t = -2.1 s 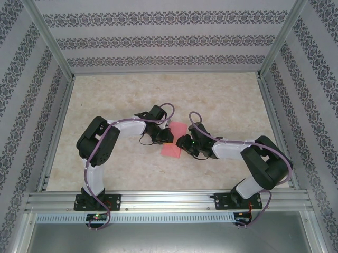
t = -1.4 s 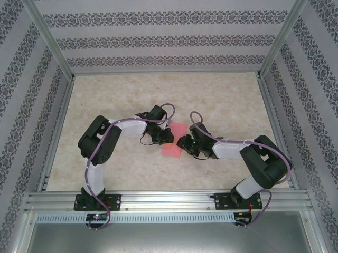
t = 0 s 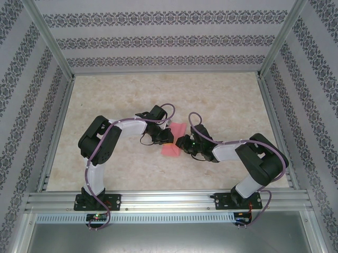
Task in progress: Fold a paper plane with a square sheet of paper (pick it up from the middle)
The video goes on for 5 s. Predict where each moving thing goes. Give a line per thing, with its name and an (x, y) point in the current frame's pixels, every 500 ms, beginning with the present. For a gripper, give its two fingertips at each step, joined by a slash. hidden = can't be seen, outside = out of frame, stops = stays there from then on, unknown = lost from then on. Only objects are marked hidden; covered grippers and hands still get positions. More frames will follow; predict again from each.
pink sheet of paper: (174, 140) (177, 137) (197, 126) (187, 141) (182, 145) (179, 145) (178, 145) stops
robot's left gripper: (170, 144)/(172, 143) (166, 134)/(169, 134) (142, 125)/(147, 124) (117, 127)/(122, 124) (112, 128)/(118, 125) (157, 135)/(161, 135) (170, 145)/(172, 145) (168, 146)/(170, 146) stops
robot's right gripper: (176, 144)/(178, 145) (178, 143)/(178, 143) (197, 129)/(197, 129) (188, 142)/(189, 142) (161, 150)/(168, 149) (191, 147)/(198, 151) (195, 151)/(202, 156) (188, 152)/(195, 156) (183, 149)/(189, 153) stops

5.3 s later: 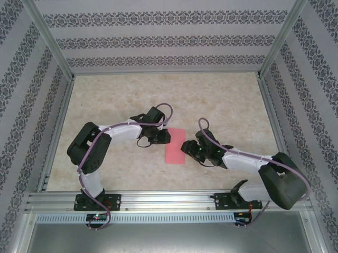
robot's left gripper: (166, 142)/(169, 142) (166, 144)/(168, 144) (165, 145)/(168, 145) (165, 145)/(168, 145) (165, 146)/(168, 145) (166, 146)/(174, 149) (170, 160)/(177, 168) (171, 159)/(176, 168) (173, 159)/(174, 160) (173, 159)/(173, 159) (173, 156)/(173, 156)
robot's right gripper: (182, 149)/(188, 153) (180, 150)/(186, 155) (178, 150)/(184, 153) (179, 147)/(183, 151) (178, 146)/(181, 148) (179, 146)/(180, 147) (179, 147)/(180, 147) (179, 146)/(180, 147) (179, 145)/(181, 147) (179, 144)/(181, 146) (182, 140)/(186, 144)

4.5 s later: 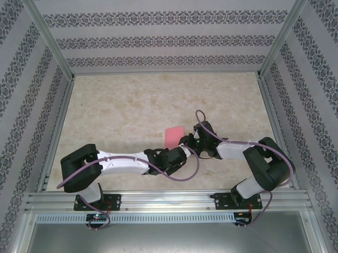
robot's left gripper: (173, 159)/(174, 159) (173, 156)/(173, 156) (171, 155)/(171, 156) (168, 153)/(169, 153) (165, 152)/(166, 152) stops
robot's right gripper: (179, 144)/(181, 146) (182, 141)/(186, 144) (181, 134)/(183, 135) (177, 138)/(178, 138) (177, 139)/(178, 139) (177, 138)/(178, 139) (177, 138)/(178, 139) (178, 131)/(180, 131) (172, 147)/(172, 147) (169, 147)/(169, 147) (169, 148)/(170, 149)

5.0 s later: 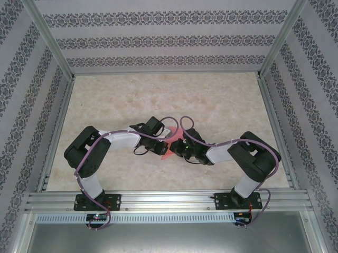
robot's left gripper: (165, 151)/(165, 152) (165, 151)/(165, 151) (165, 151)/(165, 151) (165, 151)/(166, 151) (165, 151)/(166, 151) (166, 150)/(166, 151) (166, 150)/(166, 150) (166, 150)/(166, 150) (166, 150)/(166, 150) (160, 147)/(163, 148) (170, 148)/(171, 148)
robot's right gripper: (169, 148)/(170, 149) (175, 146)/(176, 147) (179, 143)/(180, 144) (180, 145)/(181, 146) (182, 144)/(182, 144) (181, 142)/(182, 143) (178, 142)/(179, 143) (175, 144)/(176, 144) (173, 144)/(173, 145) stops

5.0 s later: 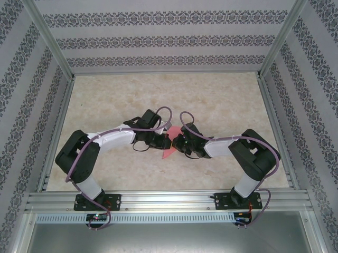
robot's left gripper: (170, 147)/(171, 147) (171, 149)/(172, 149) (172, 150)/(173, 149) (172, 150)/(173, 150) (171, 153)/(172, 152) (171, 154)/(172, 154) (171, 156)/(172, 156) (172, 154)/(172, 154) (170, 155)/(171, 155) (168, 157)/(168, 157) (163, 159)/(163, 159)

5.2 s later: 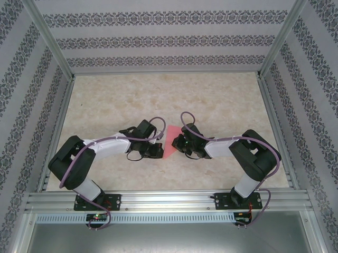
robot's left gripper: (162, 157)/(162, 157) (169, 152)/(169, 152) (168, 153)/(168, 153) (168, 153)/(168, 153) (168, 153)/(168, 153) (168, 153)/(168, 153) (168, 153)/(168, 153) (169, 148)/(170, 148) (172, 153)/(173, 153) (162, 157)/(163, 157) (165, 143)/(166, 143)
robot's right gripper: (173, 145)/(174, 145) (173, 145)/(174, 145) (175, 142)/(176, 142) (173, 148)/(174, 149) (178, 143)/(179, 143) (184, 138)/(185, 139) (175, 143)/(176, 143) (174, 142)/(175, 142) (174, 142)/(175, 142) (174, 142)/(175, 143) (173, 138)/(175, 140)

